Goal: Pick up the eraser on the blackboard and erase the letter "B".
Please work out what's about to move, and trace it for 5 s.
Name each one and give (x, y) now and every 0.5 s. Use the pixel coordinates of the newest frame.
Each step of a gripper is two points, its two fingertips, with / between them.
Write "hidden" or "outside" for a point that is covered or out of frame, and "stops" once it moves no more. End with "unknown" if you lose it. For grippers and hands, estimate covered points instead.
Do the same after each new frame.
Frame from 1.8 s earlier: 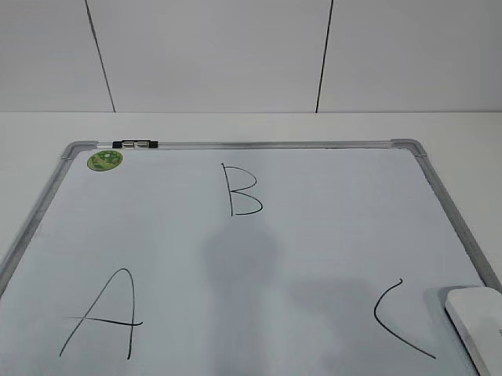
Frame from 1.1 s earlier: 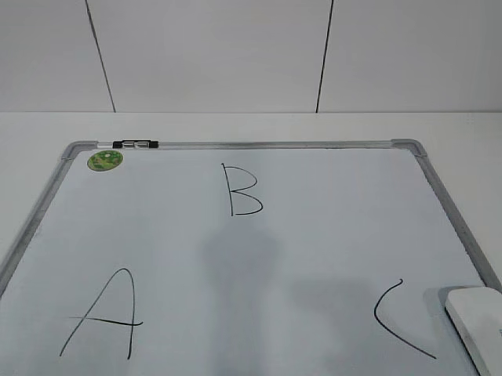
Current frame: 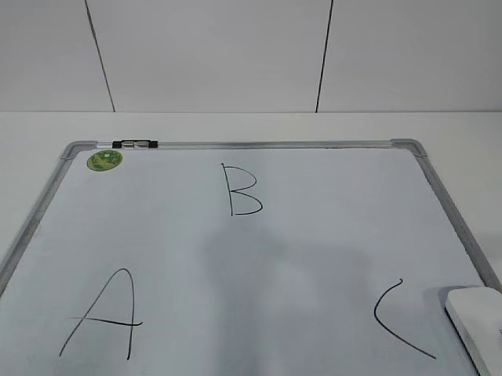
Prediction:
left gripper: outside outside outside outside (22, 243)/(0, 244) (24, 247)/(3, 247) (24, 250)/(8, 250) stops
right gripper: outside outside outside outside outside outside outside outside (496, 339)/(500, 333) (486, 340)/(500, 333) (470, 350)/(500, 341)

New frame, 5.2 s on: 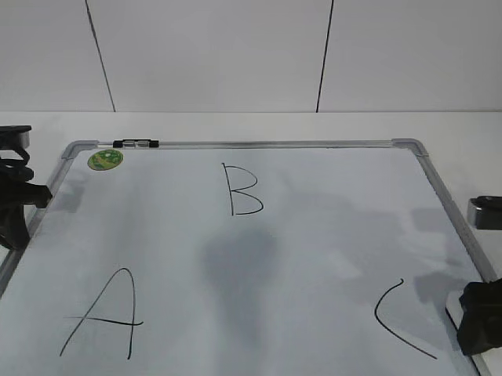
white eraser: (491, 338) (493, 340) (496, 343) (487, 288) (450, 226) (349, 181) (301, 190) (283, 200) (274, 202) (275, 196) (262, 191)
right gripper: (465, 354)/(500, 345) (467, 362)/(500, 352) (470, 367)/(500, 356) (457, 301)/(500, 289) (417, 229)/(474, 218) (318, 184)/(377, 172) (274, 194)/(325, 182) (256, 204)/(305, 192) (247, 207)/(295, 194) (249, 202)/(295, 187) (236, 197)/(281, 181)

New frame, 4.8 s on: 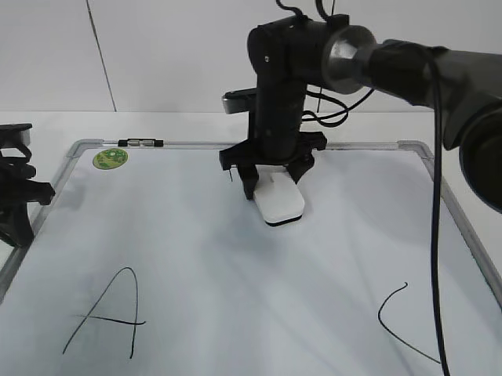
white eraser: (275, 193) (248, 189) (220, 184) (235, 170) (238, 169) (209, 185) (215, 182) (247, 166) (278, 150) (350, 164) (436, 194)
right gripper: (249, 199)/(295, 184) (222, 194)/(267, 178) (194, 190)/(238, 171) (209, 174)/(254, 161) (213, 173)/(257, 158) (182, 191)/(226, 171) (187, 188)/(233, 169) (219, 171)/(266, 155) (250, 155)/(300, 141) (318, 168)/(375, 157) (398, 197)/(467, 188)

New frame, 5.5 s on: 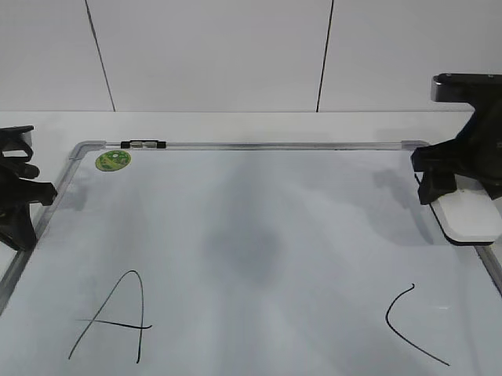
white eraser: (461, 203) (460, 212) (455, 217) (452, 220) (453, 220) (453, 227) stops
left gripper: (30, 251)/(19, 251) (30, 251)/(19, 251) (30, 252)/(19, 252) (30, 252)/(19, 252) (30, 253)/(19, 253) (30, 254)/(19, 254) (30, 255)/(18, 255) (28, 250)/(13, 250) (27, 243)/(6, 243) (19, 232)/(0, 231) outside
right gripper: (424, 204)/(493, 198) (424, 215)/(490, 208) (421, 220)/(485, 213) (419, 223)/(482, 216) (420, 225)/(483, 216) (421, 232)/(482, 223) (426, 232)/(483, 227) (433, 206)/(489, 203) (440, 172)/(496, 170) (451, 135)/(500, 134) outside

